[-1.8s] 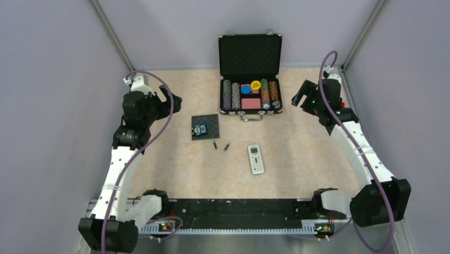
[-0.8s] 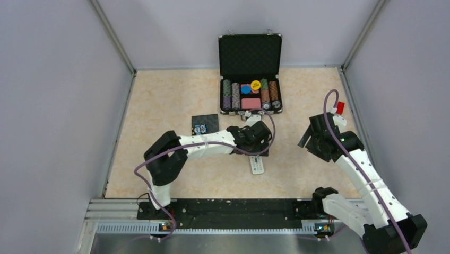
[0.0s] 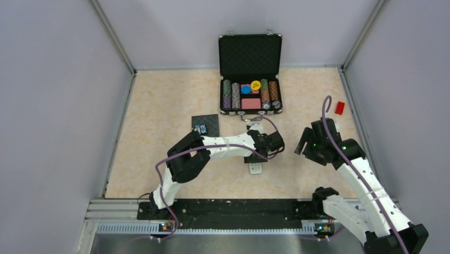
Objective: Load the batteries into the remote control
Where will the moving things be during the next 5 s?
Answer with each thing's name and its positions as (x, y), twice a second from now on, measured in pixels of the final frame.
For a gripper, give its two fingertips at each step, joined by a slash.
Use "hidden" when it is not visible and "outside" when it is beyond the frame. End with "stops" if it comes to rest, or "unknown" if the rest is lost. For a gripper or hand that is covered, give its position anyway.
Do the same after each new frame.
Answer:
white remote control: (255, 159) (244, 149) (248, 117) (251, 109) (249, 113) (245, 121) (238, 124) (238, 124) (235, 125) (223, 124) (222, 125)
robot's left gripper: (249, 160)/(258, 159) (240, 149)/(250, 147) (249, 112)/(255, 111) (254, 107)/(256, 106) (249, 110)/(253, 109) (237, 113)/(246, 111) (231, 121)/(240, 119) (233, 121)/(241, 119) (235, 122)/(238, 120) (219, 120)/(222, 119) (218, 116)/(220, 115)
robot's right gripper: (296, 151)/(311, 157) (282, 145)/(295, 150) (254, 127)/(261, 128) (243, 120)/(246, 120) (240, 124)/(242, 124) (239, 136)/(245, 133) (235, 139)/(244, 134) (237, 138)/(245, 132) (233, 139)/(248, 129) (239, 137)/(246, 138) (232, 135)/(235, 138)

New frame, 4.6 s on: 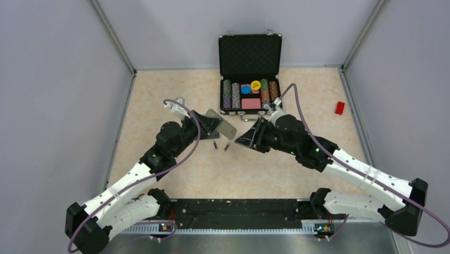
white remote control: (221, 124) (223, 125) (224, 128) (226, 134) (228, 132) (234, 139) (234, 139) (229, 135) (224, 129) (219, 123) (219, 122)
grey battery cover: (229, 131) (230, 132) (232, 136) (234, 142) (235, 141) (240, 151) (239, 151) (237, 145) (233, 138) (228, 131) (228, 130)
robot's left gripper: (218, 119)/(221, 118) (219, 117)/(221, 117) (222, 122)/(223, 123) (225, 128)/(227, 130) (228, 126)/(230, 127) (236, 132)/(236, 133) (234, 127)/(233, 131) (234, 126)/(234, 127) (212, 114)/(214, 115) stops
robot's right gripper: (236, 140)/(241, 142) (231, 134)/(236, 138) (235, 132)/(241, 138) (237, 134)/(243, 139) (235, 142)/(245, 142) (229, 151)/(231, 147) (229, 153)/(229, 151) (228, 152)/(229, 149) (241, 133)/(247, 135) (234, 127)/(237, 129) (231, 127)/(232, 129)

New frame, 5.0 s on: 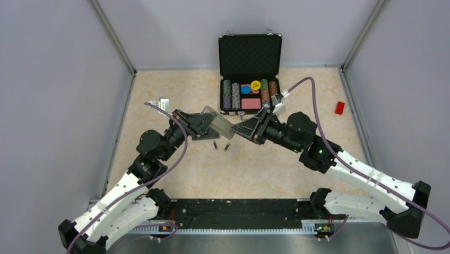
white remote control: (219, 122) (219, 123) (220, 123) (220, 124) (220, 126) (221, 127) (221, 127) (219, 131) (218, 132) (218, 135) (224, 143)
grey battery cover: (228, 130) (228, 131) (228, 132) (229, 133) (229, 134) (229, 135) (229, 135) (228, 138) (227, 138) (228, 140) (236, 146)
robot's left gripper: (213, 112)/(215, 112) (213, 113)/(215, 113) (214, 113)/(216, 114) (215, 115)/(217, 115) (215, 116)/(217, 116) (217, 117)/(219, 118) (216, 117)/(218, 118) (213, 122)/(215, 122) (210, 123)/(211, 122) (209, 123)/(209, 120) (211, 137)/(212, 134)
robot's right gripper: (231, 127)/(233, 129) (230, 129)/(233, 132) (230, 132)/(233, 135) (231, 132)/(233, 134) (231, 133)/(233, 135) (233, 133)/(234, 135) (234, 134)/(236, 137) (232, 137)/(244, 142) (222, 138)/(231, 142) (221, 133)/(221, 134) (234, 140)/(235, 140)

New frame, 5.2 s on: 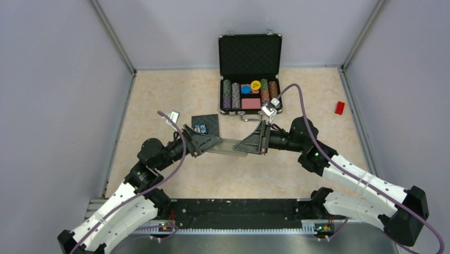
white remote control: (228, 147) (228, 151) (227, 153) (228, 155) (230, 154) (229, 158) (224, 169) stops
grey battery cover: (240, 149) (240, 152) (239, 155) (240, 156) (241, 155) (239, 159) (232, 170) stops
robot's left gripper: (219, 140)/(221, 138) (222, 144)/(223, 144) (221, 148)/(222, 148) (221, 149)/(221, 149) (222, 150)/(222, 149) (224, 159)/(226, 158) (218, 166)/(220, 165) (215, 167)/(217, 166) stops
robot's right gripper: (234, 147)/(235, 147) (234, 151)/(234, 151) (234, 153)/(234, 154) (235, 154)/(235, 155) (235, 152)/(237, 154) (245, 148)/(253, 152) (243, 165)/(247, 166) (232, 169)/(236, 170) (229, 168)/(233, 168) stops

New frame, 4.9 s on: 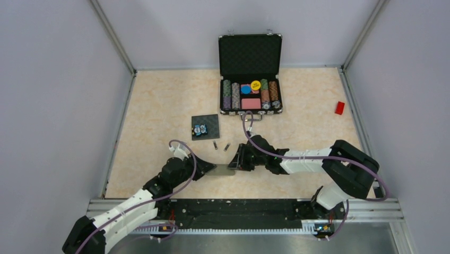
white remote control: (221, 169) (219, 166) (216, 167) (214, 169) stops
grey battery cover: (229, 169) (227, 168) (225, 170) (228, 168) (232, 164) (235, 159) (238, 154) stops
robot's right gripper: (228, 167)/(231, 168) (225, 166)/(228, 167) (223, 166)/(225, 168) (223, 168)/(225, 169) (222, 147)/(226, 148) (237, 150)/(243, 150) (228, 145)/(235, 146) (227, 146)/(232, 147) (227, 145)/(231, 146) (228, 147)/(236, 147) (226, 149)/(236, 147)

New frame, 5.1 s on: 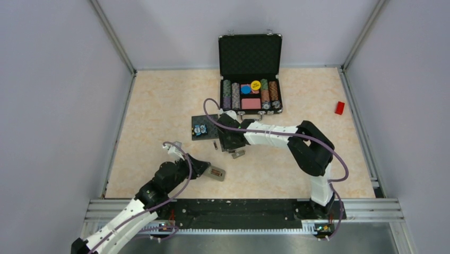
white remote control: (212, 172) (211, 172) (211, 172) (211, 172) (212, 173) (216, 176) (219, 180) stops
small dark battery: hidden hidden hidden hidden hidden hidden (224, 166) (223, 178) (222, 180) hidden hidden
robot's left gripper: (206, 164)/(209, 163) (205, 164)/(208, 163) (205, 164)/(208, 163) (205, 164)/(208, 163) (205, 164)/(208, 163) (211, 169)/(213, 167) (215, 172)/(217, 170) stops
robot's right gripper: (225, 148)/(235, 146) (223, 149)/(229, 143) (230, 156)/(234, 149) (230, 152)/(232, 147) (229, 150)/(229, 150) (226, 156)/(227, 156) (223, 166)/(224, 165) (221, 178)/(222, 177) stops

